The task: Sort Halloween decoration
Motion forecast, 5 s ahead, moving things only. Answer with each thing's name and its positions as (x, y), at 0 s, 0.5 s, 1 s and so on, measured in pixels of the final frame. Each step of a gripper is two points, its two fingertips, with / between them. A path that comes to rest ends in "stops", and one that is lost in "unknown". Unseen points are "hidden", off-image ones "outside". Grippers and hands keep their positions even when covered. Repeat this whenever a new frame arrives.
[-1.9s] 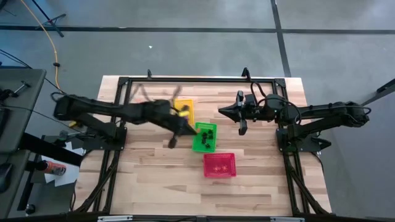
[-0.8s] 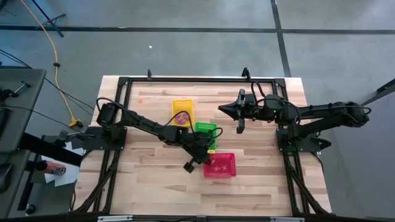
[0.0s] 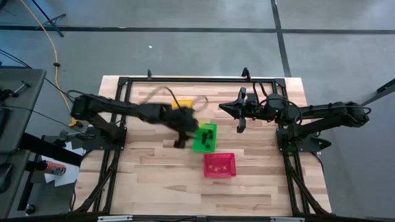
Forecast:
robot's left gripper: (197, 131)/(195, 139) (179, 101)/(179, 108) (172, 108)/(172, 115) (172, 112)/(172, 112) stops
robot's right gripper: (220, 106)/(220, 106) (220, 104)/(220, 104) (220, 104)/(220, 104) (220, 104)/(220, 104) (220, 105)/(220, 105) (220, 106)/(220, 105) (220, 102)/(220, 102) (245, 99)/(245, 99) (254, 116)/(260, 116) (250, 116)/(256, 117) (248, 118)/(253, 119)

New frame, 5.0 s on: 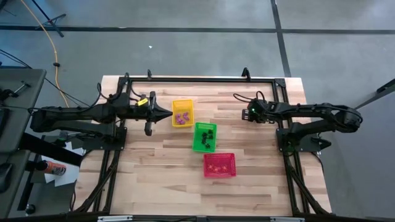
small orange decoration: hidden hidden hidden (222, 103) (218, 109) (218, 115) (217, 130) (217, 145) (217, 155) (217, 157) (218, 160)
robot's right gripper: (248, 118)/(253, 119) (249, 118)/(249, 118) (236, 95)/(236, 95) (223, 103)/(223, 103) (221, 106)/(221, 106) (221, 106)/(221, 106) (221, 106)/(221, 106) (220, 125)/(220, 125) (221, 157)/(221, 157) stops

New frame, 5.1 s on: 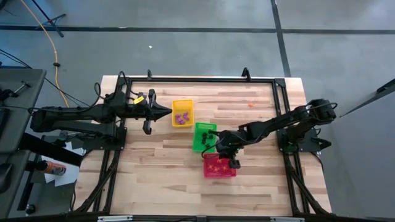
robot's left gripper: (172, 111)/(172, 111) (172, 111)/(172, 111) (172, 111)/(172, 111) (172, 111)/(172, 111) (172, 111)/(172, 111) (173, 111)/(173, 112) (173, 111)/(173, 112) (173, 111)/(173, 112) (173, 109)/(173, 109) (151, 90)/(155, 91) (138, 97)/(146, 97)
robot's right gripper: (220, 159)/(220, 159) (221, 164)/(220, 158) (229, 148)/(227, 142) (236, 127)/(236, 127) (229, 111)/(229, 111) (226, 113)/(226, 113) stops

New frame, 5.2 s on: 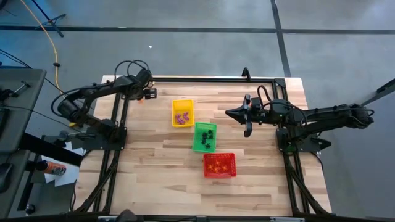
robot's left gripper: (139, 97)/(146, 97) (136, 101)/(143, 99) (137, 104)/(143, 102) (143, 103)/(143, 103) (151, 100)/(151, 100) (150, 82)/(150, 82) (148, 84)/(148, 84) (148, 84)/(148, 84) (152, 91)/(152, 91) (156, 109)/(156, 109) (159, 119)/(159, 119)

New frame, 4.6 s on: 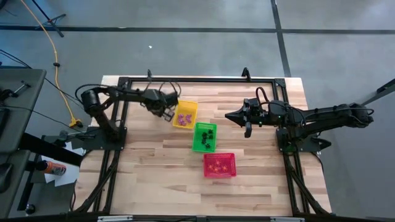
small orange decoration: hidden hidden hidden hidden hidden hidden hidden (173, 98) (172, 103) (171, 109) (170, 112)
robot's left gripper: (157, 113)/(157, 113) (159, 117)/(159, 117) (157, 115)/(160, 118) (157, 117)/(161, 123) (158, 118)/(161, 125) (158, 120)/(160, 124) (160, 118)/(160, 118) (170, 100)/(170, 100) (171, 102)/(171, 102) (172, 109)/(172, 109) (172, 109)/(172, 109)

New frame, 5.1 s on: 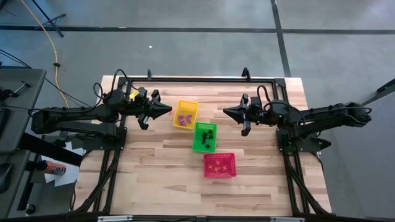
small orange decoration: (170, 112) (170, 115) (196, 141) (215, 162) (218, 167) stops
robot's left gripper: (172, 109)/(172, 109) (172, 112)/(172, 112) (196, 138)/(196, 138) (221, 164)/(221, 164) (219, 166)/(219, 166) (220, 163)/(219, 166) (204, 130)/(204, 138) (175, 107)/(176, 115) (172, 116)/(171, 124) stops

